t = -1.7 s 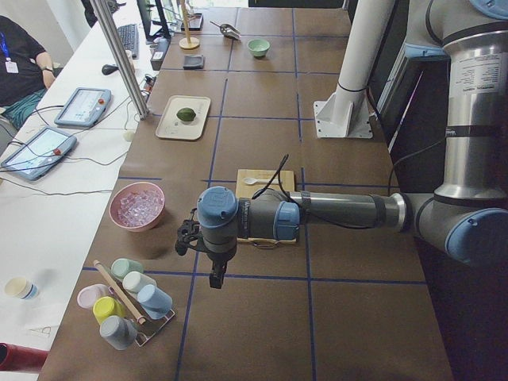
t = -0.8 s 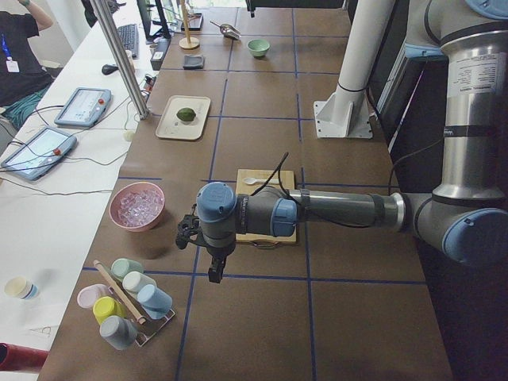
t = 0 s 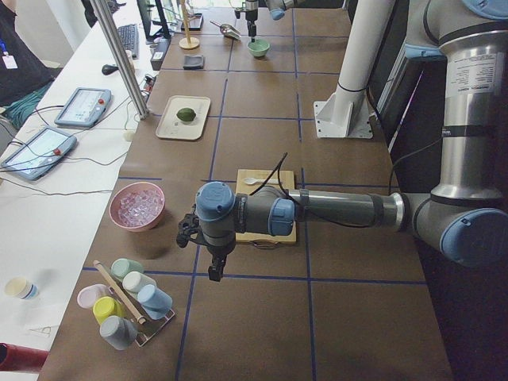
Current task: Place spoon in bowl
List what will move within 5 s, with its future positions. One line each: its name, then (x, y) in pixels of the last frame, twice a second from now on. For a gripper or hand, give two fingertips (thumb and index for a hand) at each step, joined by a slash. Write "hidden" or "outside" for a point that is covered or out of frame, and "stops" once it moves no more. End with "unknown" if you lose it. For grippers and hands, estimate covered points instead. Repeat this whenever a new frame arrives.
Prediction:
green bowl: (258, 48) (258, 48) (256, 47) (252, 56) (247, 78) (242, 99) (245, 109) (248, 115) stops
robot's left gripper: (219, 276)/(228, 247) (220, 276)/(228, 248) (221, 276)/(229, 248) (221, 276)/(229, 248) (220, 274)/(228, 246) (220, 274)/(228, 246) (221, 274)/(229, 247) (222, 274)/(231, 247) (221, 272)/(230, 245) (211, 263)/(222, 237) (204, 253)/(216, 228)
robot's right gripper: (255, 43)/(253, 37) (258, 45)/(257, 43) (258, 42)/(258, 42) (250, 47)/(250, 47) (242, 68)/(242, 68) (248, 93)/(248, 93) (253, 106)/(253, 106) (252, 108)/(254, 105) (244, 100)/(249, 93) (229, 65)/(232, 56) (234, 32)/(232, 24)

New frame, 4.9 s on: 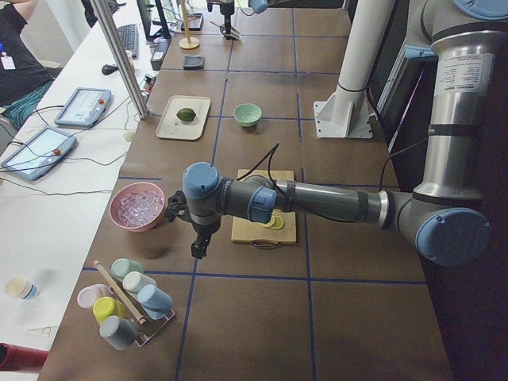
white spoon: hidden hidden hidden hidden hidden (261, 181) (261, 181) (261, 181) (258, 170) (255, 155) (251, 140)
robot's left gripper: (203, 254)/(216, 229) (203, 253)/(217, 228) (208, 229)/(218, 205) (228, 195)/(232, 175) (254, 179)/(256, 161) (265, 182)/(266, 166) (267, 187)/(268, 172) (266, 186)/(267, 177) (266, 183)/(266, 179) (265, 178)/(265, 175) (258, 151)/(258, 148)
robot's right gripper: (231, 39)/(230, 31) (247, 13)/(244, 6) (264, 0)/outside stops

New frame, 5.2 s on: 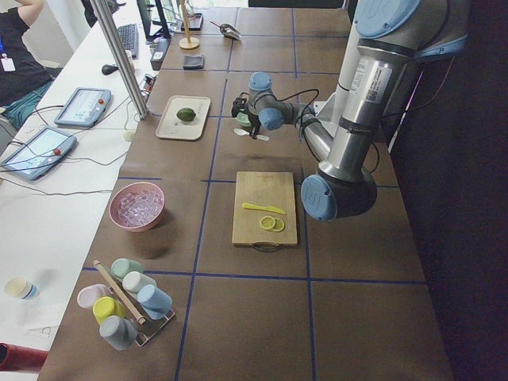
white spoon: (250, 135) (252, 120) (254, 111) (253, 115) stops
hand on the right: outside outside outside outside outside outside outside (92, 10)/(98, 13) (82, 24)/(87, 29) (68, 43)/(73, 49) (54, 61)/(58, 69)
robot's left gripper: (255, 140)/(256, 137) (255, 116)/(256, 113) (259, 114)/(260, 111) (256, 114)/(259, 107) (250, 118)/(256, 105) (235, 135)/(244, 122) (207, 173)/(219, 156) (201, 236)/(210, 211) (218, 275)/(226, 248) stops

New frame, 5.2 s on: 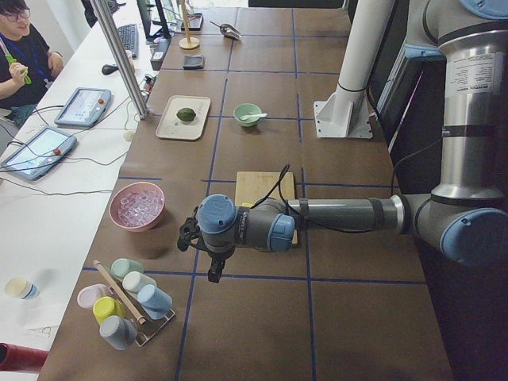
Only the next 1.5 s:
hand on the left: (19, 64)/(27, 69) (45, 60)/(52, 67) (70, 57)/(78, 64) (83, 55)/(90, 63)
hand on the right: (50, 67)/(54, 75) (47, 63)/(50, 72) (44, 60)/(46, 68) (43, 58)/(44, 66)

